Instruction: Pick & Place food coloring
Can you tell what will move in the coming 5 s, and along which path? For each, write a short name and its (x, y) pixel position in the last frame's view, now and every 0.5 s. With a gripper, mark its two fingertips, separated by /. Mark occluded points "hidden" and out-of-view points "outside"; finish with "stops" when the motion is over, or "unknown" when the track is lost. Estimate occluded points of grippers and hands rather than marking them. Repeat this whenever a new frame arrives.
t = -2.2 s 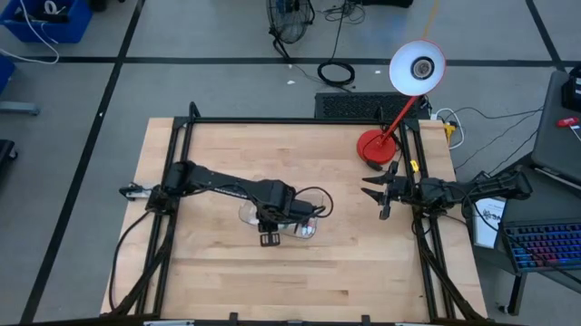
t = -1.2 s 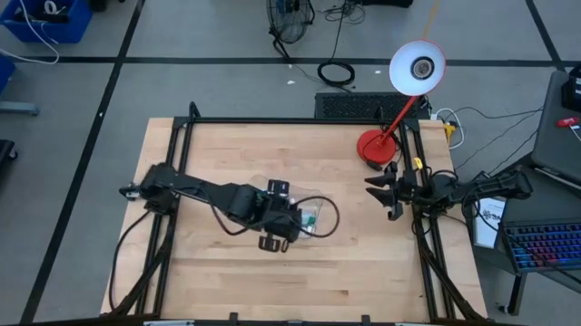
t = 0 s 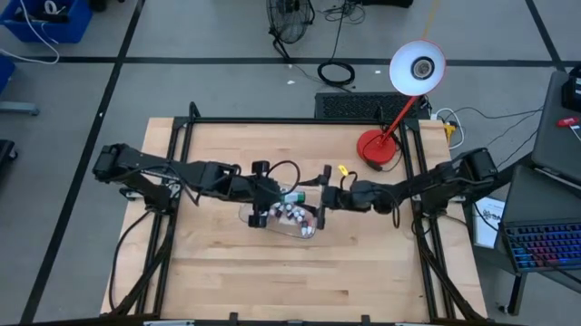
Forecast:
green food coloring bottle: (289, 197) (288, 194) (297, 176) (304, 172) (309, 158) (309, 160) (296, 170) (284, 180) (281, 213) stops
robot's left gripper: (280, 192)/(279, 200) (280, 190)/(280, 198) (287, 173)/(290, 193) (309, 152)/(313, 175) (307, 138)/(312, 160) (306, 139)/(311, 162) (307, 144)/(309, 157) (294, 169)/(294, 179) (294, 217)/(294, 225) (287, 207)/(287, 214) (291, 214)/(291, 221)
robot's right gripper: (292, 201)/(295, 183) (292, 197)/(293, 189) (303, 183)/(305, 174) (310, 178)/(313, 169) (312, 166)/(316, 156) (313, 165)/(317, 155) (313, 165)/(317, 155) (311, 169)/(324, 150) (330, 187)/(345, 164) stops

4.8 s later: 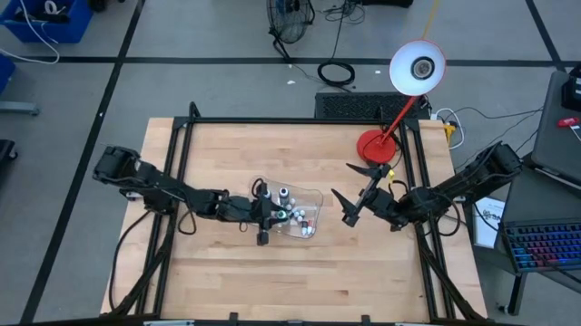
robot's left gripper: (288, 211)/(288, 219) (292, 215)/(293, 222) (293, 208)/(295, 227) (240, 171)/(243, 196) (222, 171)/(225, 193) (220, 172)/(223, 194) stops
robot's right gripper: (331, 187)/(346, 164) (332, 186)/(347, 163) (332, 186)/(347, 163) (358, 185)/(375, 165) (372, 203)/(377, 181) (367, 231)/(364, 208) (378, 228)/(373, 205) stops

